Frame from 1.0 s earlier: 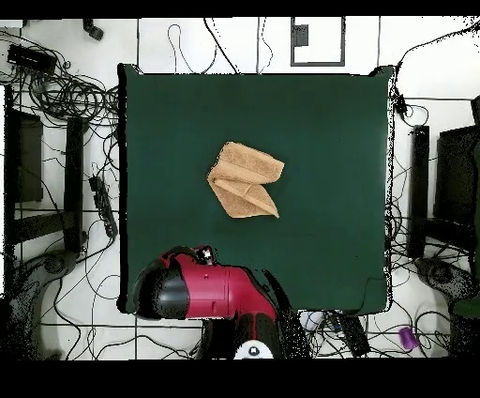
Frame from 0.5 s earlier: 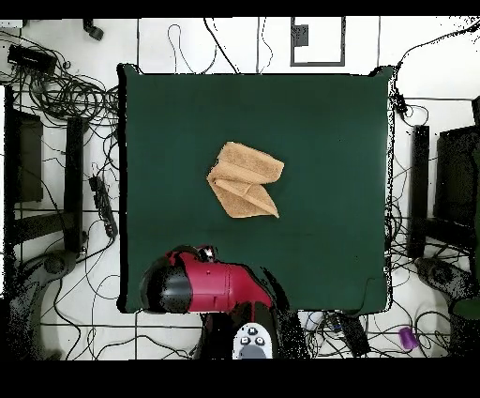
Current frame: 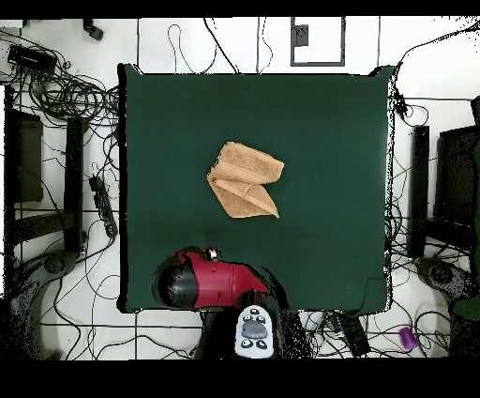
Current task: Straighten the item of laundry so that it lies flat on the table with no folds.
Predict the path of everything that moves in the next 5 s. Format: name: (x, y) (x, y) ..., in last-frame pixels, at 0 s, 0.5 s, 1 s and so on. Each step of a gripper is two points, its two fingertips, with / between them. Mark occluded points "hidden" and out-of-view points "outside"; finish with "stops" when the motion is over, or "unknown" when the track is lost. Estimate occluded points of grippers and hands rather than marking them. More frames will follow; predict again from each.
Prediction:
gripper: (198, 250)/(212, 248) (199, 250)/(214, 248) (200, 230)/(217, 228) (230, 201)/(247, 201) (257, 185)/(273, 186) (264, 178)/(280, 180) (262, 176)/(278, 177) (256, 160)/(272, 160) (257, 149)/(273, 150) (258, 151)/(274, 151) (257, 156)/(272, 157)

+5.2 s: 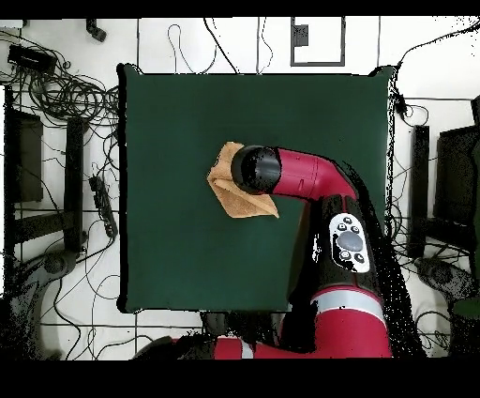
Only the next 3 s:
gripper: (256, 159)/(271, 160) (253, 173)/(268, 173) (254, 177)/(269, 176) (254, 177)/(269, 176) (254, 178)/(269, 177) (254, 176)/(268, 175) (254, 173)/(268, 173)

